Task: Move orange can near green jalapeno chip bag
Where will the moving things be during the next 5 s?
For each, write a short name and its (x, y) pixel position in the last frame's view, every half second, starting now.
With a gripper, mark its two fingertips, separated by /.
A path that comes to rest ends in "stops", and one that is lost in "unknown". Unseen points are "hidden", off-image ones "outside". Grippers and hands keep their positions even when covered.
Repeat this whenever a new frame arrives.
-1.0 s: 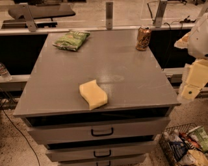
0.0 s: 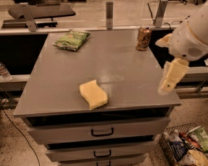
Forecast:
orange can: (144, 39) (144, 39) (144, 39) (144, 39) (144, 39) (144, 39) (144, 39) (143, 38) (142, 38) (141, 36) (137, 31)
robot gripper: (162, 92)/(156, 43) (152, 76)/(150, 33) (148, 72)/(149, 32) (145, 66)/(151, 29) (146, 57)/(158, 24) (141, 53)/(157, 24) (138, 49)/(153, 26) (136, 44)/(148, 29) (136, 41)/(143, 32) (135, 39)/(142, 30) (131, 35)/(138, 25)

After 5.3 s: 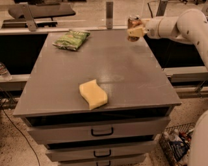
orange can: (134, 28) (130, 22) (120, 24) (107, 29) (96, 33) (88, 36) (86, 37) (85, 39) (84, 40) (85, 40) (85, 41)
robot gripper: (128, 32)/(136, 22) (124, 27)/(132, 16) (113, 29)/(122, 17) (101, 33)/(109, 22) (90, 37)/(98, 27) (82, 40)/(90, 30) (80, 41)/(87, 31) (78, 42)/(86, 32) (78, 43)/(85, 34) (75, 48)/(88, 31) (86, 44)/(104, 25)

